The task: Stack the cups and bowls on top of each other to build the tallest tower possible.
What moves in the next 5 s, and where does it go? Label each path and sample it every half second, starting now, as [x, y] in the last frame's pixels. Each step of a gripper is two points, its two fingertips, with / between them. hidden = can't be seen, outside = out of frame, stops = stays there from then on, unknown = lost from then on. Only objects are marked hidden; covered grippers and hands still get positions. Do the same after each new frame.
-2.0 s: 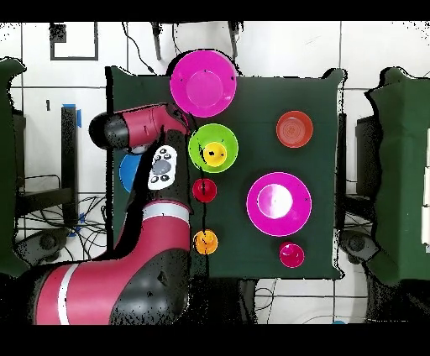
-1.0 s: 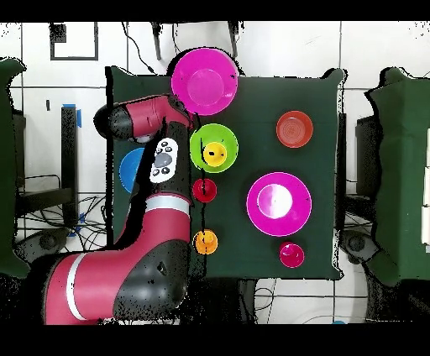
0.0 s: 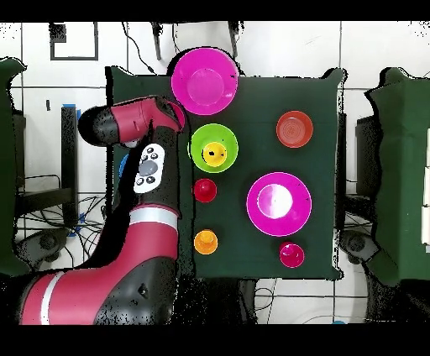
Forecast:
small dark pink bowl: [167, 118] [159, 110] [160, 110] [163, 110] [169, 112] hidden hidden hidden hidden hidden hidden
gripper: [156, 120]/[156, 120] [148, 112]/[148, 112] [148, 110]/[148, 110] [153, 111]/[153, 111] [156, 113]/[156, 113] [170, 118]/[170, 118] [190, 120]/[190, 120] [199, 121]/[199, 121] [201, 122]/[201, 122] [201, 123]/[201, 123] [202, 127]/[202, 127]

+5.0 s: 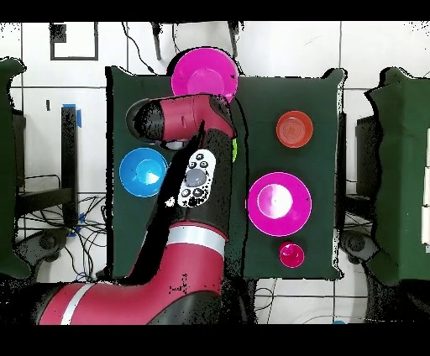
gripper: [202, 127]/[202, 127] [203, 138]/[203, 138] [204, 146]/[204, 146] [205, 150]/[205, 150] [205, 150]/[205, 150] [198, 146]/[211, 146] [198, 143]/[210, 144] [197, 140]/[210, 140] [197, 146]/[210, 147] [195, 148]/[208, 149] [192, 164]/[206, 165]

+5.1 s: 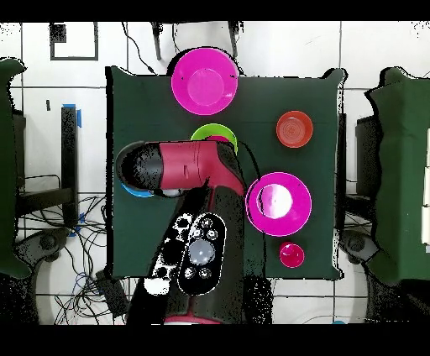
gripper: [191, 169]/[206, 170] [184, 183]/[198, 184] [181, 203]/[195, 204] [183, 221]/[197, 221] [185, 225]/[198, 225] [192, 223]/[192, 223] [193, 224]/[193, 224] [194, 226]/[194, 226] [196, 229]/[196, 229] [197, 231]/[197, 231] [197, 236]/[197, 236]

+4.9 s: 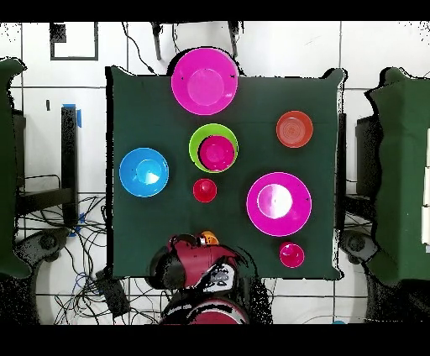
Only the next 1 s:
small orange cup: [207, 243] [210, 246] [219, 252]

